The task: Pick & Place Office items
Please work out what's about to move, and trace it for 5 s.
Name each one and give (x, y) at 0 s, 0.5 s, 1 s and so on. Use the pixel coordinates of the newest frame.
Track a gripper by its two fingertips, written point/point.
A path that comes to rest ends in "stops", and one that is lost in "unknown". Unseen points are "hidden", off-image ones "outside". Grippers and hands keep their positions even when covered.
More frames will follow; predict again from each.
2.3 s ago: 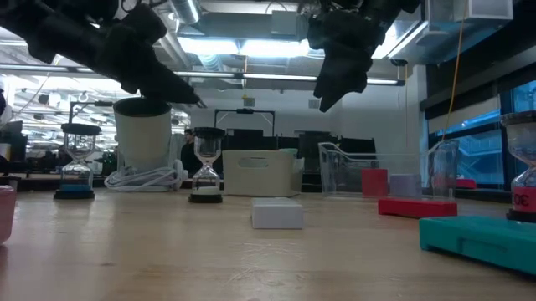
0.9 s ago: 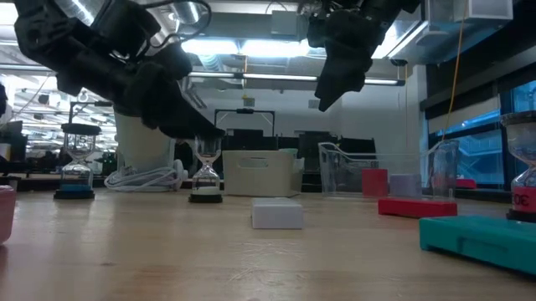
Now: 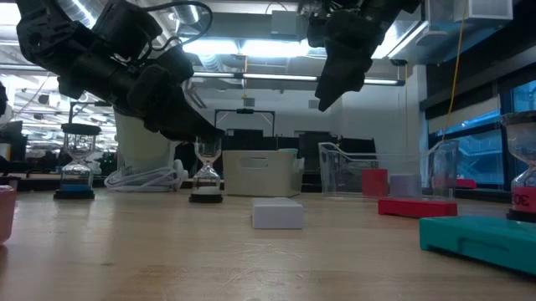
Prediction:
hourglass with white sand: (207, 165) (234, 109) (250, 120) (262, 160) (260, 160) (260, 160) hidden hidden hidden hidden hidden
robot's left gripper: (220, 142)/(219, 136) (240, 92)/(242, 82) (254, 103)/(263, 99) (264, 142)/(275, 140) (261, 146)/(273, 144) (262, 148)/(274, 145) (263, 150)/(274, 149) (262, 150)/(276, 148) (264, 123)/(278, 119) (224, 101)/(228, 86) (102, 114)/(93, 103)

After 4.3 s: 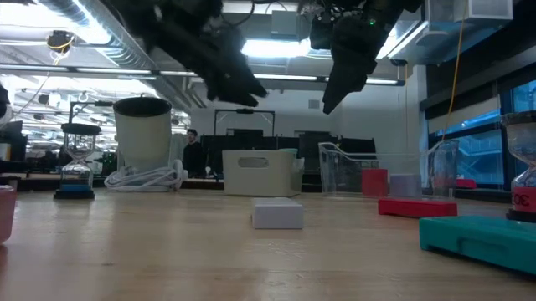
hourglass with blue sand: (78, 161) (78, 161) (78, 161) (78, 161) (80, 161) (81, 161) (81, 161) (84, 161) (115, 144) (202, 89) (239, 122)
robot's left gripper: (259, 105)/(267, 96) (142, 111)/(139, 97) (100, 112)/(82, 104) (92, 126)/(71, 124) (97, 125)/(78, 125) (97, 128)/(80, 127) (93, 142)/(75, 143) (92, 142)/(77, 143) (113, 132)/(103, 133) (195, 68)/(203, 63) (234, 111)/(243, 109)

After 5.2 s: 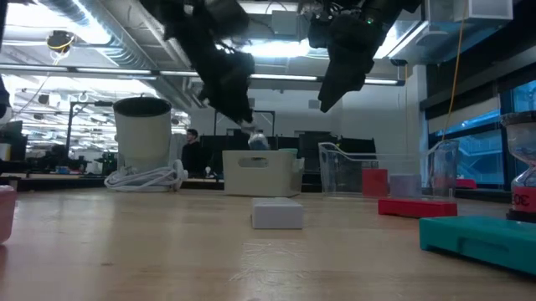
hourglass with blue sand: (254, 135) (250, 163) (247, 166) stops
robot's left gripper: (242, 123)/(251, 122) (245, 146)/(252, 149) (240, 149)/(247, 152) (242, 149)/(247, 152) (241, 149)/(247, 152) (241, 140)/(247, 145) (231, 92)/(237, 84) (120, 81)/(120, 63) (15, 87)/(18, 77) outside outside

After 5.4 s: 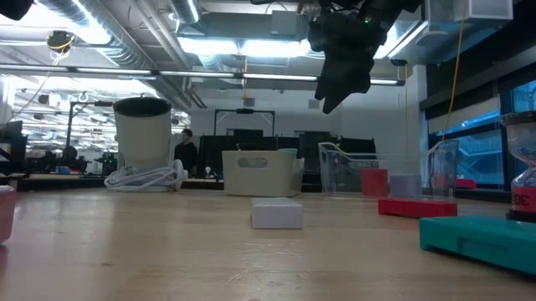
hourglass with purple sand: hidden hidden hidden (8, 117) (144, 105) (203, 118) (235, 137) (267, 157) (262, 161) stops
robot's left gripper: outside outside outside outside (143, 85)/(153, 86) (232, 82)/(243, 78) (258, 119)/(268, 116) (265, 138)/(273, 138) (260, 141)/(268, 141) (261, 140)/(269, 141) (265, 123)/(273, 123)
robot's right gripper: (317, 99)/(325, 112) (316, 98)/(324, 112) (316, 98)/(324, 112) (316, 99)/(324, 112) (316, 100)/(324, 112) (317, 104)/(326, 112) (319, 106)/(326, 112) (318, 108)/(329, 110) (318, 108)/(329, 110) (318, 108)/(329, 110) (332, 112)/(341, 113)

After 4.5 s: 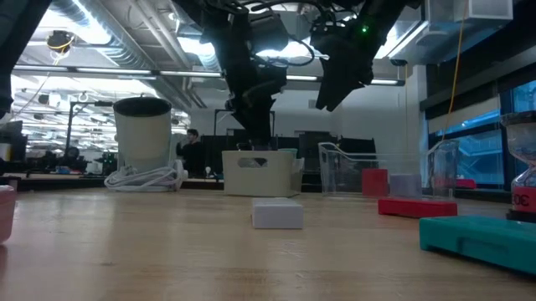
robot's left gripper: (261, 140)/(269, 141) (265, 123)/(273, 123) (241, 77)/(249, 75) (144, 33)/(152, 25) (87, 48)/(93, 33) (83, 74)/(87, 59) stops
robot's right gripper: (318, 108)/(329, 110) (332, 112)/(341, 113) (355, 63)/(364, 73) (362, 43)/(368, 58) (362, 28)/(372, 52) (361, 27)/(371, 51) (355, 33)/(369, 63) (353, 98)/(379, 124) (370, 148)/(408, 164) (380, 194)/(415, 196) (384, 220)/(417, 215)

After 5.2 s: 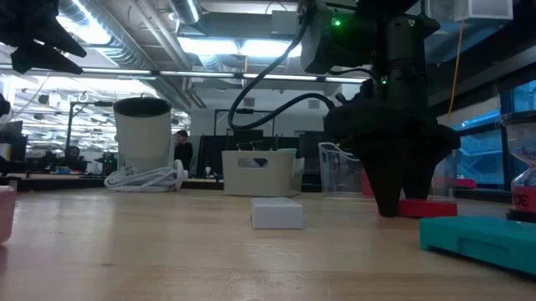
flat red box: (417, 207) (398, 193) (381, 120) (446, 24) hidden hidden hidden hidden hidden hidden hidden
robot's right gripper: (385, 220)/(415, 215) (383, 211)/(396, 209) (354, 131)/(363, 135) (422, 30)/(422, 41) outside outside outside outside outside outside outside/(462, 26)

